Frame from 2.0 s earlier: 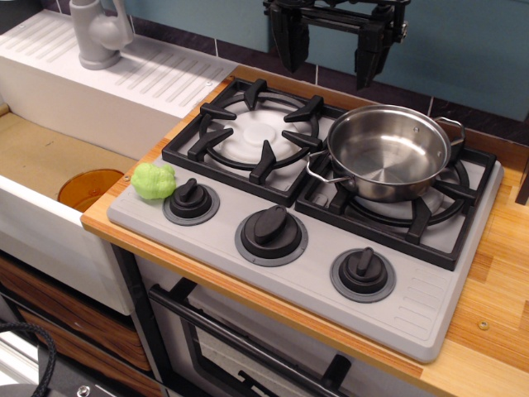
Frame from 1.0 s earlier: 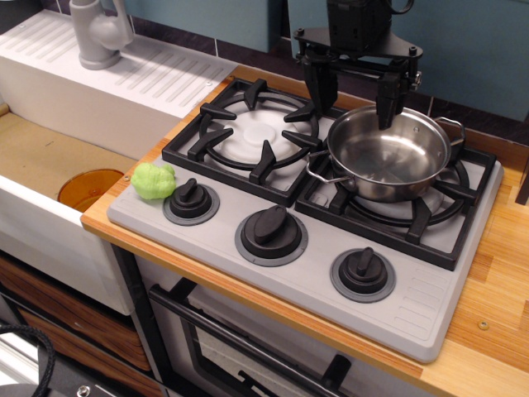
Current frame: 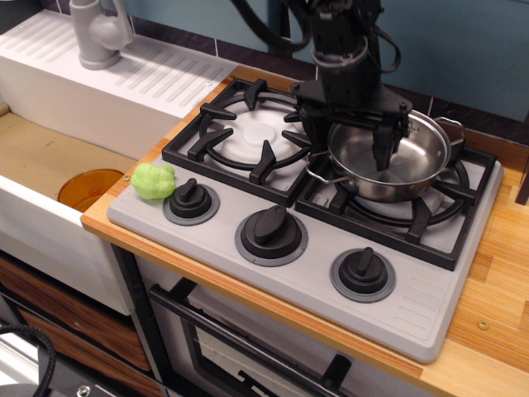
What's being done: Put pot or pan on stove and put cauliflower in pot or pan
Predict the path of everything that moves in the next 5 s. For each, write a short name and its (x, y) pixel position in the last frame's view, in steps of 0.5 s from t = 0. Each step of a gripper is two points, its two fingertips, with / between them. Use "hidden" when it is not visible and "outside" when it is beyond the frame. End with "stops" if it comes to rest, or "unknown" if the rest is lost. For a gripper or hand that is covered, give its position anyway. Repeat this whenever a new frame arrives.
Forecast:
stainless steel pot: (388, 154) (408, 162) (411, 179) (391, 136) (317, 97) (274, 89) (249, 90) (250, 107) (251, 124) stops
black robot gripper: (320, 154)/(382, 170) (340, 164)/(367, 171) (341, 176)/(360, 182) (323, 122)/(339, 130) (258, 85)/(272, 91) (219, 82)/(231, 89) (201, 85)/(212, 92) (196, 89)/(222, 99) (191, 92)/(232, 107) (226, 49)/(273, 64) (197, 57)/(246, 76)

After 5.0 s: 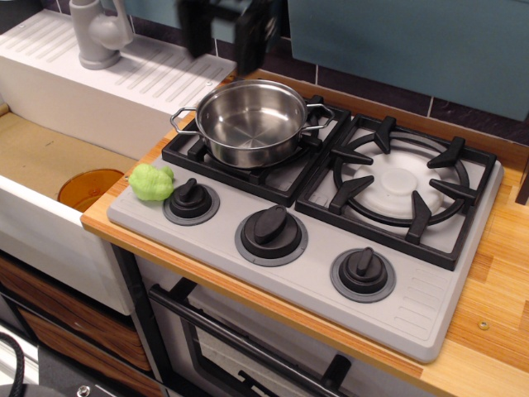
light green toy cauliflower: (151, 182) (151, 182) (151, 182) (150, 182) (145, 179) (136, 176) (136, 179) (146, 169) (163, 121) (219, 129) (266, 136)
black robot gripper: (197, 57)/(246, 76) (155, 103)/(206, 131) (142, 146)/(190, 178) (128, 151)/(173, 183) (128, 159)/(170, 188) (122, 169)/(163, 193) (122, 172)/(160, 194) (132, 164)/(173, 187) (149, 117)/(191, 139) (204, 119)/(251, 137) (232, 123)/(286, 139)

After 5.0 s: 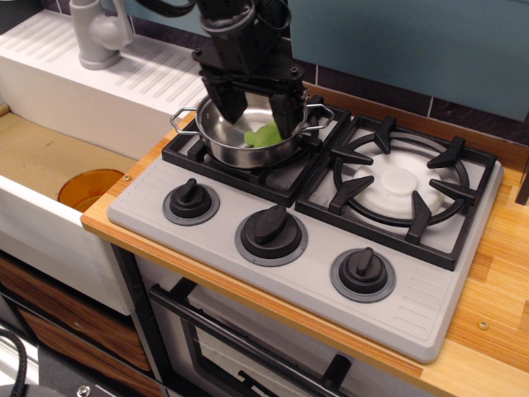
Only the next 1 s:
black robot gripper: (232, 123)/(286, 139) (207, 96)/(263, 115) (191, 75)/(250, 96)

